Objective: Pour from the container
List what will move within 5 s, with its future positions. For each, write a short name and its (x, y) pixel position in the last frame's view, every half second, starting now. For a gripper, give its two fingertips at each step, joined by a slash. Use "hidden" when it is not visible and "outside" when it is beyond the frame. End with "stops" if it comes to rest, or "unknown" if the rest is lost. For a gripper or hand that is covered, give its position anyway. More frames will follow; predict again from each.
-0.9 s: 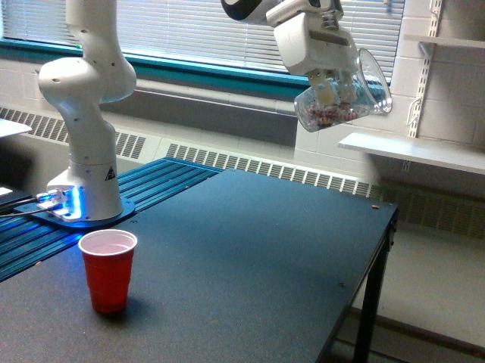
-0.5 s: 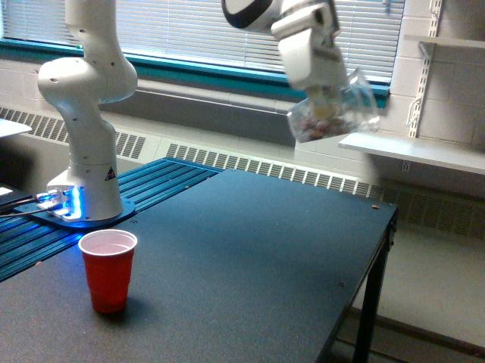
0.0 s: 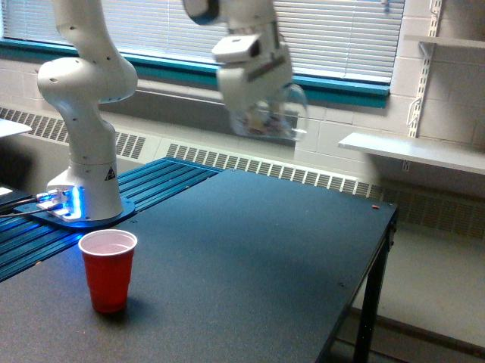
clear plastic cup: (271, 113) (221, 64) (199, 89) (165, 91) (138, 97) (117, 119) (96, 138) (87, 170) (90, 189) (88, 191) (87, 192)
wrapped candy: (249, 122) (196, 75) (176, 98) (143, 98) (115, 103) (95, 120) (77, 136) (68, 167) (70, 184) stops
wrapped candy: (258, 127) (205, 79) (184, 102) (152, 103) (123, 107) (103, 124) (85, 141) (79, 170) (82, 187) (78, 191) (78, 191)
wrapped candy: (268, 126) (214, 79) (193, 100) (161, 100) (135, 108) (115, 127) (96, 145) (90, 175) (96, 192) (94, 203) (99, 225)
wrapped candy: (277, 125) (223, 76) (202, 98) (171, 101) (143, 110) (122, 130) (99, 151) (87, 183) (91, 201) (103, 234) hidden
gripper: (263, 127)/(265, 125) (210, 80)/(212, 79) (189, 103)/(192, 101) (155, 109)/(158, 107) (123, 111)/(126, 108) (104, 132)/(107, 129) (84, 144)/(87, 141) (71, 176)/(74, 173) (77, 194)/(80, 191) (74, 192)/(77, 188) (71, 193)/(75, 190)

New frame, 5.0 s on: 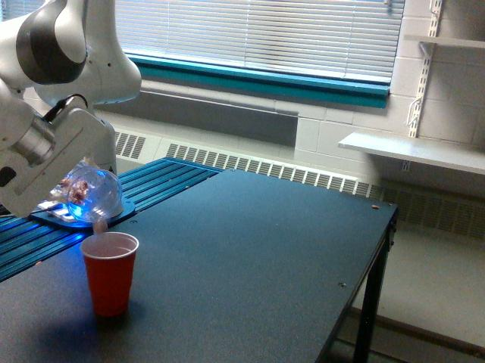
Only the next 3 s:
clear plastic cup: (87, 192) (94, 193) (99, 207) (106, 219) (114, 224) (124, 228) (130, 231)
red plastic cup: (110, 273) (110, 273) (109, 271) (129, 289) (170, 325) (179, 329) (180, 329)
wrapped candy: (68, 185) (75, 186) (82, 206) (100, 238) (123, 297) (124, 318) (124, 318)
wrapped candy: (78, 191) (86, 191) (94, 209) (114, 239) (172, 289) (198, 302) (200, 302)
gripper: (71, 193)/(75, 190) (79, 193)/(82, 190) (80, 199)/(83, 196) (92, 223)/(95, 220) (95, 223)/(98, 220) (101, 225)/(105, 222) (118, 236)/(122, 233)

